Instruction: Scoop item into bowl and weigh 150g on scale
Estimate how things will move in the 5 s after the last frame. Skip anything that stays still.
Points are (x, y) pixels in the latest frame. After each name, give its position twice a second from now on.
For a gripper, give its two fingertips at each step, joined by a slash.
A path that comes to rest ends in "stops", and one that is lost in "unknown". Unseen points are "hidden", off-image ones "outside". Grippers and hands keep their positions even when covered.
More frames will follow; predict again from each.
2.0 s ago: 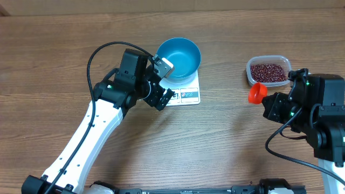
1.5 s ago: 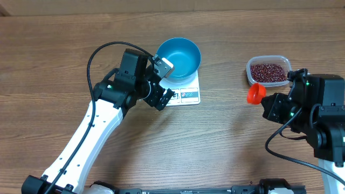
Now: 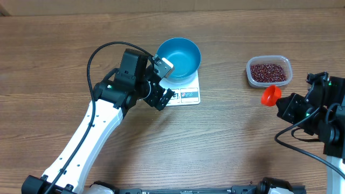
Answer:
orange measuring scoop: (273, 96) (272, 95) (272, 93) (277, 89) (275, 88) (277, 87) (279, 83) (283, 75) (284, 72) (279, 72) (276, 73)
robot's right gripper: (279, 103)/(279, 103) (279, 100)/(279, 100) (278, 100)/(278, 101) (283, 94)/(283, 94) (283, 92)/(283, 92) (283, 91)/(283, 91) (283, 89)/(283, 89) (291, 76)/(291, 76) (288, 76)/(288, 76) (283, 73)/(284, 73) (278, 74)/(278, 74)

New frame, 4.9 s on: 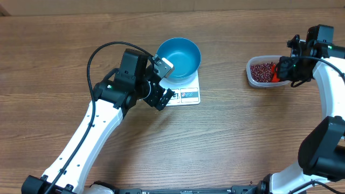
orange measuring scoop: (277, 73) (272, 74) (271, 73) (275, 71) (275, 67) (290, 63) (286, 58) (256, 53) (222, 46) (196, 47) (193, 52)
robot's right gripper: (279, 74)/(279, 74) (269, 75)/(269, 75) (276, 75)/(276, 75) (289, 74)/(289, 74) (290, 72)/(290, 72) (299, 70)/(299, 70) (310, 69)/(310, 69) (274, 62)/(274, 62) (239, 52)/(239, 52) (211, 50)/(211, 50) (201, 55)/(202, 55)

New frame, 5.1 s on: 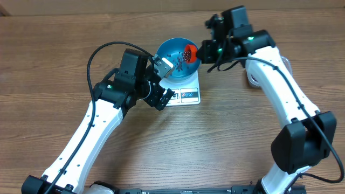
orange measuring scoop: (192, 53) (190, 50) (188, 47) (190, 48) (208, 46) (268, 59) (285, 68) (279, 71) (276, 71) (271, 72) (265, 71)
robot's right gripper: (199, 55)/(199, 55) (196, 55)/(196, 55) (193, 55)/(193, 55) (194, 55)/(194, 55) (216, 54)/(216, 54) (297, 56)/(297, 56) (287, 65)/(288, 65) (281, 71)/(281, 71) (277, 70)/(277, 70) (278, 72)/(278, 72) (273, 70)/(273, 70)

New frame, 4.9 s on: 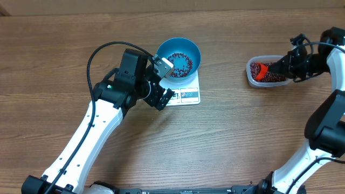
orange measuring scoop: (262, 71) (277, 69) (288, 67) (289, 64) (279, 60) (251, 55) (208, 56) (191, 60) (189, 55) (185, 49) (187, 44)
robot's right gripper: (270, 70)/(270, 70) (291, 71)/(291, 71) (307, 73)/(307, 73) (307, 71)/(307, 71) (297, 66)/(297, 66) (268, 61)/(268, 61) (219, 58)/(219, 58) (204, 58)/(205, 58) (198, 53)/(198, 53) (191, 50)/(191, 50) (190, 50)/(190, 50)

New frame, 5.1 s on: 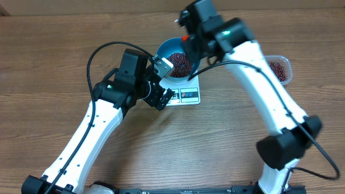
orange measuring scoop: (188, 43) (249, 54) (285, 64) (284, 72) (270, 74) (263, 71) (271, 69) (264, 67) (234, 63) (203, 60) (186, 56)
robot's right gripper: (194, 47)/(194, 47) (283, 51)/(283, 51) (289, 65)/(289, 65) (288, 70)/(288, 70) (272, 73)/(272, 73) (273, 69)/(273, 69) (287, 71)/(288, 71) (290, 67)/(290, 67) (251, 56)/(251, 56) (209, 50)/(209, 50) (194, 56)/(194, 56)

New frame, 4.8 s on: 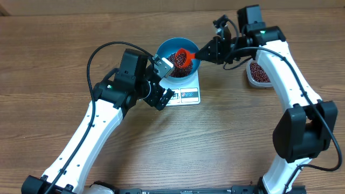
orange measuring scoop: (184, 58) (188, 53) (186, 50) (186, 48) (185, 48) (201, 48) (227, 48) (247, 55) (264, 64) (281, 72) (270, 71)
robot's right gripper: (197, 56)/(197, 56) (193, 53)/(193, 53) (190, 54)/(190, 54) (190, 53)/(190, 53) (191, 53)/(191, 53) (199, 52)/(199, 52) (231, 49)/(231, 49) (281, 54)/(281, 54) (292, 59)/(292, 59) (286, 69)/(286, 69) (273, 68)/(273, 68)

